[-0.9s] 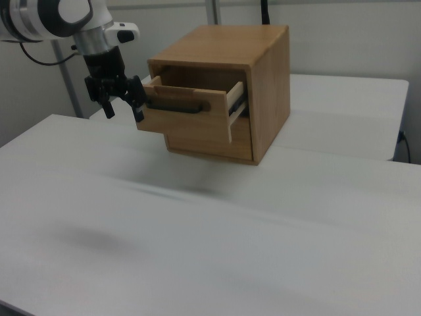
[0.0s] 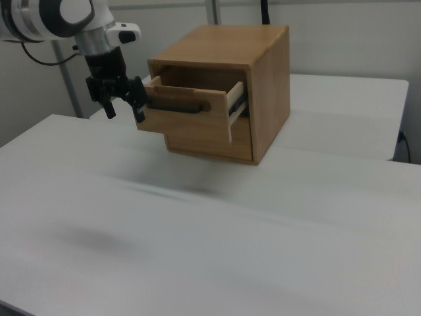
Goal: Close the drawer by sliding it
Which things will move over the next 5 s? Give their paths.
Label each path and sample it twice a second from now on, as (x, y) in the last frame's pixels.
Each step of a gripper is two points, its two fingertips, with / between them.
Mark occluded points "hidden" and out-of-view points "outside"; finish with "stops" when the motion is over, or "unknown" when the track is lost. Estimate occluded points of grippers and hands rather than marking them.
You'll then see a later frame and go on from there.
wooden drawer with black handle: (189, 107) (189, 107) (189, 107) (189, 107) (192, 102) (197, 95) (199, 93) (201, 92) stops
gripper: (142, 121)/(115, 118) (136, 126)/(119, 124) (133, 133)/(132, 133) (150, 127)/(149, 127) (171, 115)/(171, 114) (188, 100)/(187, 100) (198, 95)/(198, 95) (198, 95)/(198, 94) (178, 114)/(178, 114) (140, 125)/(140, 125) (125, 124)/(115, 122)

